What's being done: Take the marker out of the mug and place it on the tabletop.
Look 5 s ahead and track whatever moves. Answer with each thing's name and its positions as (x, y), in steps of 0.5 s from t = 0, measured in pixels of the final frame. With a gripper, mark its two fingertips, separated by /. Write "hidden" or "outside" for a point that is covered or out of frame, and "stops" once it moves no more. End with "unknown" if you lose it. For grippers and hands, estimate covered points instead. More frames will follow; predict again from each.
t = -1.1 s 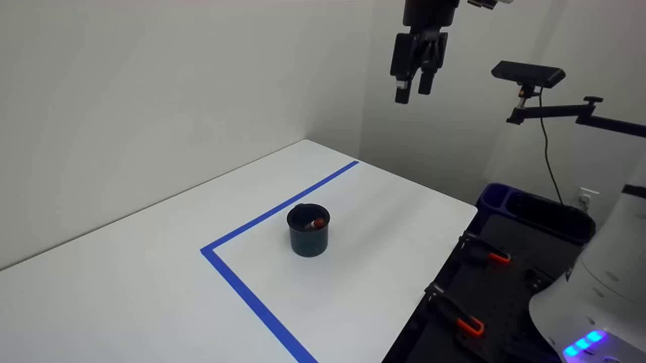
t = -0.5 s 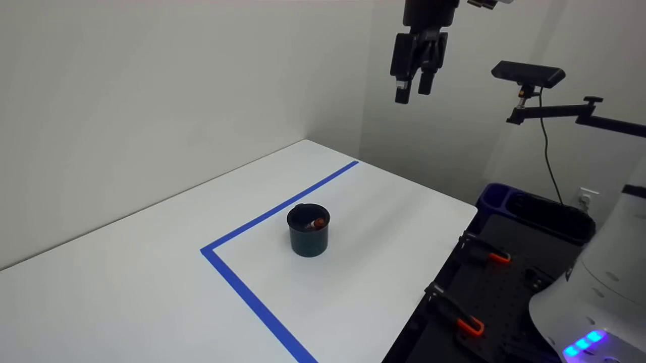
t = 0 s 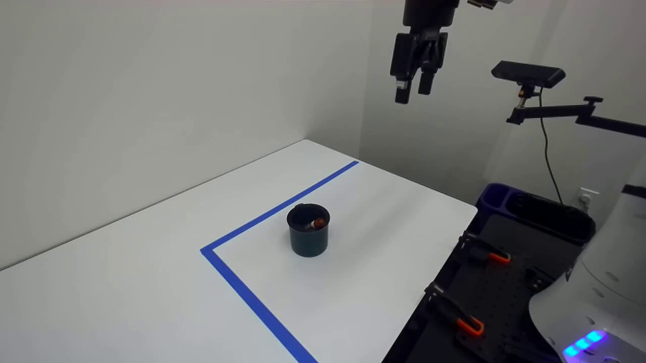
marker with red-brown cap: (311, 225) (311, 225) (311, 225) (311, 225) (311, 225) (311, 225) (311, 225) (311, 225) (311, 225) (312, 220) (316, 195)
black robot gripper: (401, 103)/(424, 94) (364, 131)/(388, 119) (327, 159)/(352, 144) (305, 186)/(332, 169) (294, 213)/(323, 195) (296, 217)/(321, 201) (298, 221)/(319, 207) (301, 224)/(316, 213) (304, 226)/(314, 219) (308, 223)/(313, 219) (313, 200)/(318, 195)

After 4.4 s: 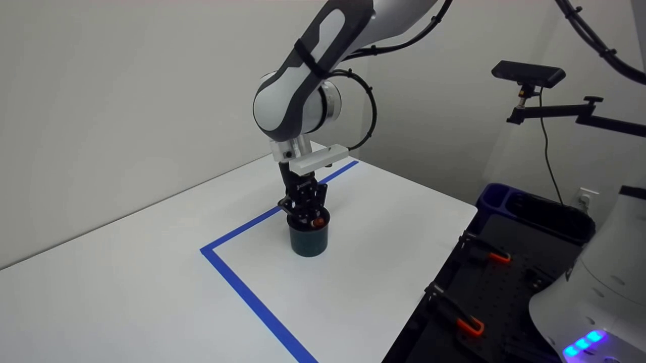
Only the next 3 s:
marker with red-brown cap: (311, 225) (315, 200) (319, 176) (326, 188) (332, 205) (334, 210) (338, 217)
black robot gripper: (307, 228)/(312, 224) (312, 204)/(317, 200) (317, 181)/(322, 177) (324, 193)/(329, 189) (331, 211)/(336, 207) (333, 217)/(339, 212) (327, 220)/(349, 209)

